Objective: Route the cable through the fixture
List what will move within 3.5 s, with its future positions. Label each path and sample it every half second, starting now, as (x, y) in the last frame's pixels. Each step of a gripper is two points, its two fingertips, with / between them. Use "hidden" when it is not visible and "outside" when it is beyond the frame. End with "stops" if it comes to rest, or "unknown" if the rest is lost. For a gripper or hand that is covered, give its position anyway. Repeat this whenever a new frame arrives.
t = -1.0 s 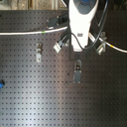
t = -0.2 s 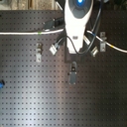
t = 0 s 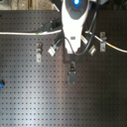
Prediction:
white cable with colored bands: (65, 30) (65, 31) (64, 33) (64, 33) (64, 34) (64, 35) (64, 36) (64, 37)
robot gripper: (72, 29)/(72, 31) (68, 30)/(68, 33) (67, 32)/(67, 34) (65, 32)/(65, 35) (65, 33)/(65, 36) (65, 34)/(65, 37) (64, 35)/(64, 38) (63, 36)/(63, 38)

